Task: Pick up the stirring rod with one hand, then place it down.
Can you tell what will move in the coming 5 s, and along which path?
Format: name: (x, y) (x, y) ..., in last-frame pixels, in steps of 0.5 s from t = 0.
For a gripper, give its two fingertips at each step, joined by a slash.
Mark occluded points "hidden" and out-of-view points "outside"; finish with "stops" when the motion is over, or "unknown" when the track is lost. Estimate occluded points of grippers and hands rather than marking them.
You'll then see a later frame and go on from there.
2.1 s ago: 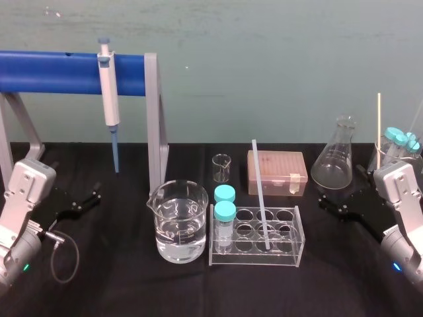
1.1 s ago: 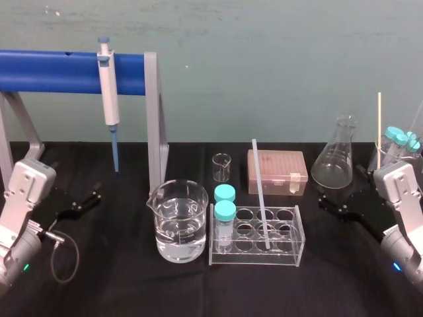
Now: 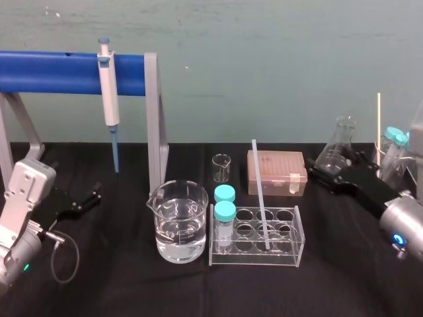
white stirring rod: (261, 194) (261, 194) (261, 194) (261, 194) (262, 194) (262, 193) (261, 189) (258, 177) (272, 143) (288, 110) (290, 110)
robot's right gripper: (304, 160)/(338, 149) (258, 161)/(287, 148) (235, 168)/(263, 155) (234, 169)/(261, 157) (239, 166)/(256, 158) (248, 163)/(252, 161) (246, 159)/(249, 157) (241, 154)/(243, 151) (260, 107)/(263, 105) (276, 78)/(279, 76) (278, 80)/(281, 77)

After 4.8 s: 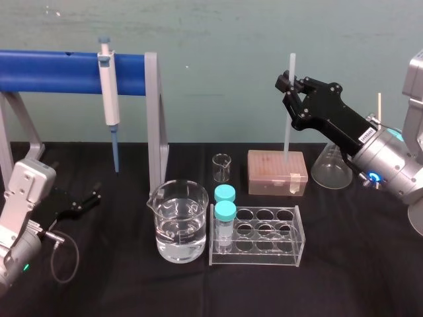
white stirring rod: (290, 109) (290, 111) (290, 112) (290, 113) (289, 114) (289, 115) (287, 117) (276, 139) (269, 157) (267, 167) (265, 175)
robot's right gripper: (277, 79)/(280, 77) (278, 81)/(281, 79) (277, 83)/(281, 81) (276, 84)/(280, 81) (276, 84)/(279, 82) (276, 85)/(279, 83) (273, 87)/(277, 85) (264, 109)/(266, 106) (258, 131)/(260, 129) (256, 141)/(258, 139) (254, 147)/(256, 145)

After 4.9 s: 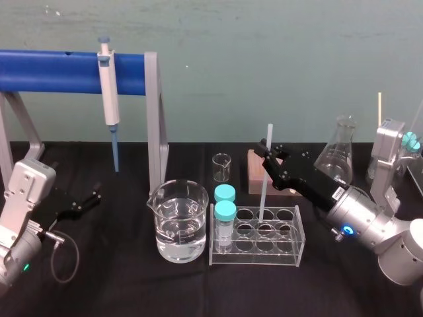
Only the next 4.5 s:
white stirring rod: (266, 173) (261, 184) (265, 188) (266, 190) (260, 192) stops
robot's right gripper: (255, 146)/(257, 144) (250, 158)/(252, 155) (254, 161)/(256, 159) (255, 163)/(258, 161) (250, 165)/(259, 158) (243, 169)/(263, 153) (277, 144)/(309, 130) (314, 166)/(350, 159) stops

